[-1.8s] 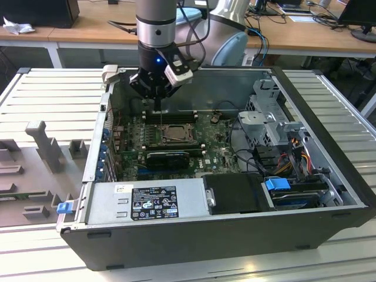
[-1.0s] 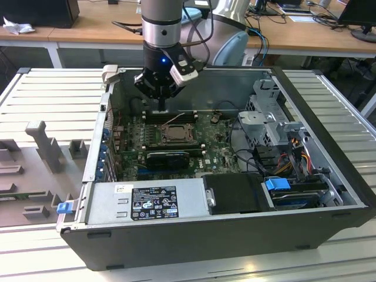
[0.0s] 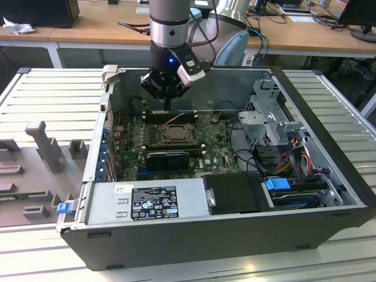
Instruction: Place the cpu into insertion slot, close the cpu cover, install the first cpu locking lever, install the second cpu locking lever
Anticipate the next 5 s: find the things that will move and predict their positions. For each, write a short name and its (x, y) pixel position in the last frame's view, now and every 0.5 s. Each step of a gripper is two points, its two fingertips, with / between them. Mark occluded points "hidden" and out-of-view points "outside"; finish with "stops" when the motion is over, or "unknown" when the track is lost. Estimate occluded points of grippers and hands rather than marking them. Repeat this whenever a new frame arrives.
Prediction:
gripper: (167, 110)/(167, 110) (170, 110)/(170, 110) (172, 110)/(172, 110) (173, 111)/(173, 111) (173, 114)/(173, 114) (175, 115)/(175, 115) (177, 117)/(177, 117) (179, 118)/(179, 118) (180, 119)/(180, 119) (181, 121)/(180, 121) (181, 123)/(181, 123)

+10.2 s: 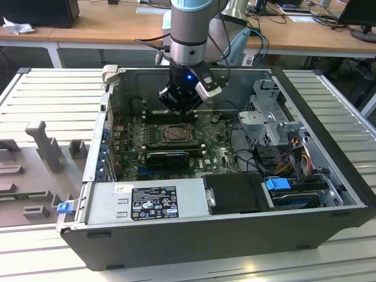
gripper: (182, 121)/(182, 121) (182, 122)/(182, 122) (182, 122)/(182, 122) (182, 122)/(182, 122) (182, 122)/(182, 122) (182, 119)/(182, 119) (183, 117)/(182, 117) (183, 120)/(183, 120) (184, 123)/(183, 123) (184, 127)/(184, 127) (184, 131)/(184, 131)

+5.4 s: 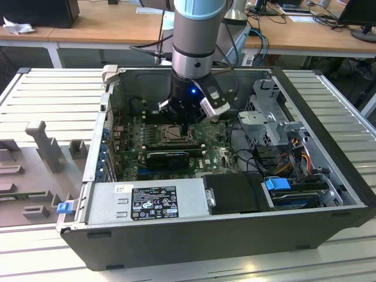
gripper: (183, 135)/(183, 135) (179, 137)/(179, 137) (173, 139)/(173, 139) (172, 142)/(172, 142) (170, 140)/(170, 140) (169, 142)/(168, 142) (165, 142)/(165, 142) (164, 143)/(164, 143) (163, 144)/(162, 144) stops

